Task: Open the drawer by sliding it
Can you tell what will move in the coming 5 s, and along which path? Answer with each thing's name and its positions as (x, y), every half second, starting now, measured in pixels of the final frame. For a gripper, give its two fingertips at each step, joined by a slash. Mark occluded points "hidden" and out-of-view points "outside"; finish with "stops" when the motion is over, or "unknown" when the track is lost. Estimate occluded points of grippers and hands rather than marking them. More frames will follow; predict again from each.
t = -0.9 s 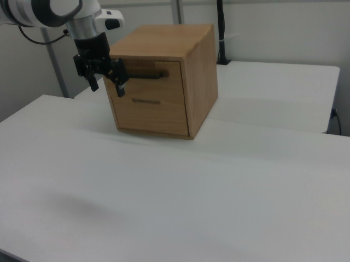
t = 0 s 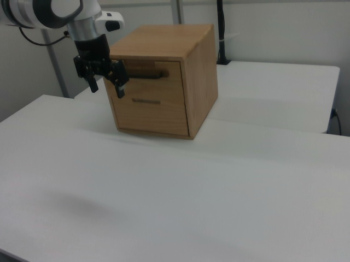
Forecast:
wooden drawer with black handle: (144, 81) (144, 81) (144, 81) (144, 81) (144, 81) (144, 81) (144, 81) (144, 81) (144, 82) (140, 86) (136, 90)
gripper: (121, 96)/(97, 92) (125, 98)/(98, 96) (142, 93)/(119, 89) (136, 91)/(129, 74) (136, 90)/(136, 79) (143, 87)/(144, 76) (150, 86)/(152, 74) (148, 87)/(150, 77) (149, 83)/(149, 79) (145, 86)/(146, 83) (135, 97)/(135, 94)

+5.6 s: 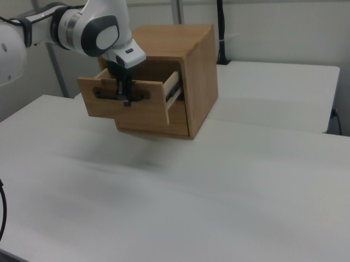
wooden drawer with black handle: (130, 96) (128, 98) (126, 99) (124, 101) stops
gripper: (128, 105)/(129, 103) (125, 109)/(125, 106) (119, 114)/(120, 111) (114, 120)/(115, 115) (109, 131)/(113, 114) (108, 131)/(113, 113) (107, 127)/(110, 109) (103, 123)/(106, 105) (95, 117)/(89, 100) (108, 100)/(89, 88) (126, 104)/(103, 100)

